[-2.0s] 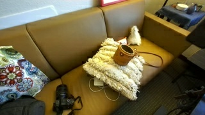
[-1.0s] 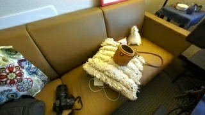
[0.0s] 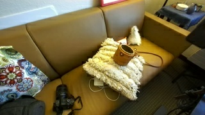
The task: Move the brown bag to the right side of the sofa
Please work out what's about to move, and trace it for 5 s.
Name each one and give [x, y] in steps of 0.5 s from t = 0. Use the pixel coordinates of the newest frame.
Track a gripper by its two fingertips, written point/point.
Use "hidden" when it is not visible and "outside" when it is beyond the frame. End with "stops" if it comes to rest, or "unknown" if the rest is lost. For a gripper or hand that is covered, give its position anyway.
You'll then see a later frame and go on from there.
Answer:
black robot gripper: [194, 41]/[204, 37] [194, 41]/[204, 37] [194, 41]/[204, 37] [194, 41]/[204, 37] [194, 41]/[204, 37] [194, 41]/[204, 37] [188, 40]/[199, 36] [165, 36]/[179, 30] [155, 36]/[166, 30] [148, 42]/[156, 35] [140, 47]/[145, 40]

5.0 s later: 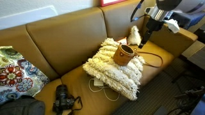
brown woven bag with strap: [124, 55] [124, 55] [124, 55] [124, 55] [124, 55] [127, 52] [133, 42] [138, 33] [148, 27] [163, 31] [167, 42]
black robot gripper: [140, 47]/[145, 40] [134, 56]/[138, 49] [130, 60]/[135, 53] [128, 61]/[132, 54] [127, 59]/[130, 54] [128, 55]/[130, 52] [132, 45]/[134, 43] [136, 35]/[138, 33] [145, 29]/[147, 27] [158, 31]/[160, 29] [162, 42]/[164, 40]

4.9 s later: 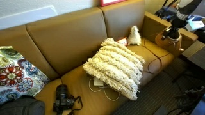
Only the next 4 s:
brown woven bag with strap: [168, 40] [164, 48] [159, 52] [157, 60] [153, 81] [155, 95] [157, 97] stops
black robot gripper: [163, 39]/[165, 37] [159, 48]/[161, 46] [156, 50]/[158, 49] [154, 51]/[158, 49] [152, 49]/[158, 48] [150, 48]/[156, 46] [149, 46]/[155, 44] [148, 44]/[155, 42] [148, 43]/[154, 41]

